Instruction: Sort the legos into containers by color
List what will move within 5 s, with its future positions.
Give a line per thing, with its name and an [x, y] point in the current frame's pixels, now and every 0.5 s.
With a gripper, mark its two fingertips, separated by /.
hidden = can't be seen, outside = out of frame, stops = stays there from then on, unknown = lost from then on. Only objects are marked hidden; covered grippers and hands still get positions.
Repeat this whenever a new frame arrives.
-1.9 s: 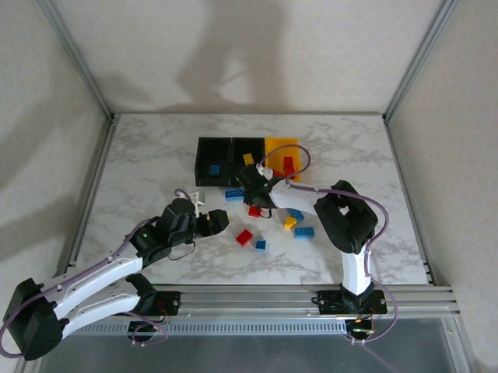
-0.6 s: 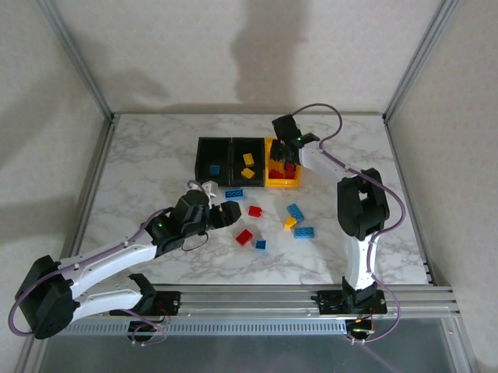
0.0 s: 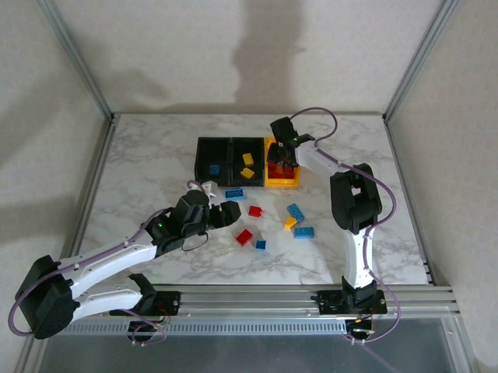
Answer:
red lego brick: [254, 211] [254, 211] [254, 211] [254, 211] hidden hidden hidden hidden [279, 158] hidden [280, 157]
robot's left gripper: [224, 211]/[238, 208] [216, 216]/[231, 211] [208, 227]/[222, 222] [207, 230]/[222, 224] [208, 229]/[223, 224] [214, 226]/[229, 221] [232, 210]/[246, 205] [233, 212]/[247, 207] [233, 212]/[247, 207] [230, 211]/[244, 206] [210, 224]/[226, 219]
robot's right gripper: [274, 157]/[285, 160] [275, 157]/[290, 160] [254, 198]/[273, 200] [249, 211]/[267, 213] [252, 211]/[262, 211] [258, 196]/[269, 197] [280, 158]/[290, 161] [278, 150]/[288, 152] [274, 147]/[287, 150] [278, 151]/[293, 155] [269, 185]/[284, 185]

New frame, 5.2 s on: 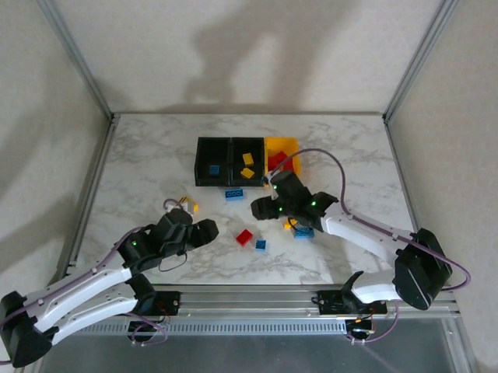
red lego brick: [244, 237] hidden hidden hidden hidden hidden hidden [276, 150] stops
robot's left gripper: [201, 233]/[215, 227] [194, 239]/[208, 233] [193, 240]/[207, 233] [203, 233]/[217, 227] [221, 214]/[235, 208] [224, 213]/[237, 207] [226, 211]/[240, 206] [213, 211]/[228, 204] [184, 211]/[199, 201] [181, 213]/[196, 202] [184, 207]/[200, 196]
robot's right gripper: [255, 207]/[272, 203] [238, 242]/[256, 231] [238, 240]/[248, 233] [244, 210]/[255, 205] [268, 163]/[280, 163] [272, 148]/[284, 149] [271, 147]/[286, 149] [277, 142]/[293, 145] [269, 178]/[286, 179] [246, 216]/[261, 210] [249, 217]/[263, 211]

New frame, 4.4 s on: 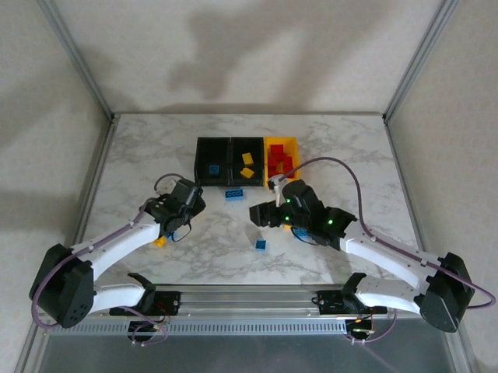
robot's left gripper: [181, 212]/[195, 201] [185, 208]/[200, 196] [184, 204]/[197, 194] [184, 204]/[198, 195] [182, 208]/[199, 196] [186, 209]/[199, 200] [191, 200]/[201, 194] [224, 173]/[235, 168] [246, 167]/[256, 163] [244, 167]/[258, 163] [207, 172]/[224, 164]
robot's right gripper: [251, 211]/[265, 206] [248, 218]/[262, 212] [250, 216]/[263, 211] [249, 217]/[262, 211] [249, 216]/[262, 210] [250, 216]/[263, 210] [252, 217]/[265, 212] [265, 216]/[279, 214] [270, 215]/[285, 214] [272, 215]/[287, 214] [255, 216]/[272, 212]

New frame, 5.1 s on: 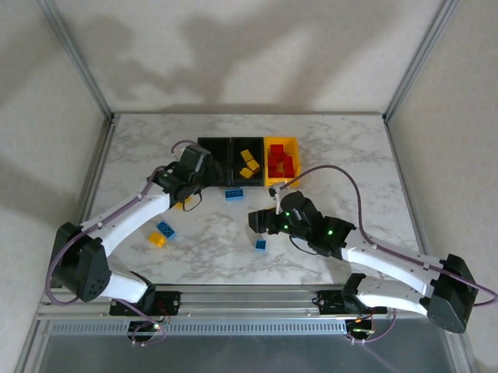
robot's left gripper: [195, 179]/[214, 171] [166, 205]/[187, 192] [171, 208]/[191, 197] [171, 209]/[189, 199] [172, 207]/[187, 200] [177, 198]/[191, 191] [211, 176]/[225, 170] [239, 163]/[253, 159] [240, 160]/[256, 155] [239, 160]/[257, 155] [235, 166]/[255, 161]
robot's right gripper: [250, 216]/[267, 211] [245, 216]/[262, 211] [246, 215]/[263, 210] [247, 214]/[263, 210] [247, 214]/[263, 210] [249, 214]/[265, 210] [260, 213]/[276, 210] [267, 206]/[284, 205] [271, 207]/[287, 206] stops

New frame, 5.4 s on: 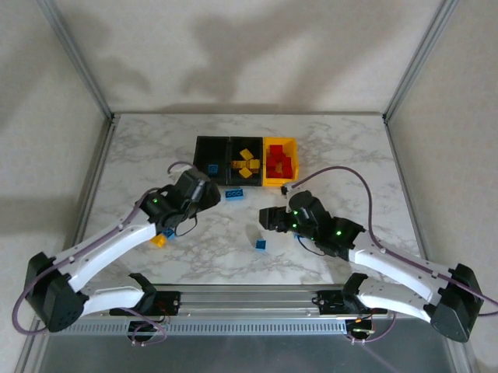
robot's left gripper: [193, 199]/[213, 191] [154, 229]/[171, 215] [150, 241]/[164, 227] [147, 249]/[160, 234] [143, 251]/[156, 235] [144, 250]/[152, 240] [146, 235]/[152, 227] [158, 214]/[165, 206] [207, 181]/[215, 176] [240, 161]/[249, 157] [238, 162]/[251, 156]
robot's right gripper: [262, 213]/[278, 211] [250, 216]/[266, 212] [251, 216]/[267, 212] [251, 215]/[267, 212] [254, 217]/[269, 213] [255, 216]/[271, 212] [255, 216]/[271, 212] [256, 215]/[272, 212] [264, 210]/[280, 208] [269, 209]/[286, 208] [273, 209]/[289, 208]

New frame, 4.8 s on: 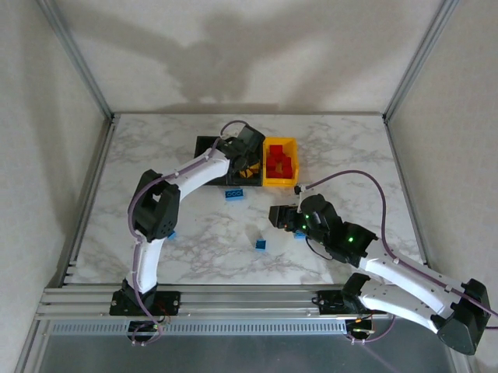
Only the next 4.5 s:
long blue lego brick: [166, 230] [166, 230] [166, 230] hidden hidden hidden hidden hidden [218, 159] [217, 161]
robot's left gripper: [238, 162]/[250, 157] [233, 160]/[248, 153] [191, 199]/[209, 191] [158, 233]/[177, 220] [161, 235]/[172, 228] [169, 215]/[176, 210] [195, 169]/[202, 165] [209, 156]/[217, 152] [211, 156]/[221, 152] [211, 159]/[223, 154]
robot's right gripper: [272, 209]/[288, 208] [273, 208]/[289, 208] [252, 215]/[268, 209] [237, 223]/[251, 214] [237, 222]/[251, 213] [239, 218]/[254, 210] [245, 212]/[261, 208] [247, 210]/[263, 206] stops

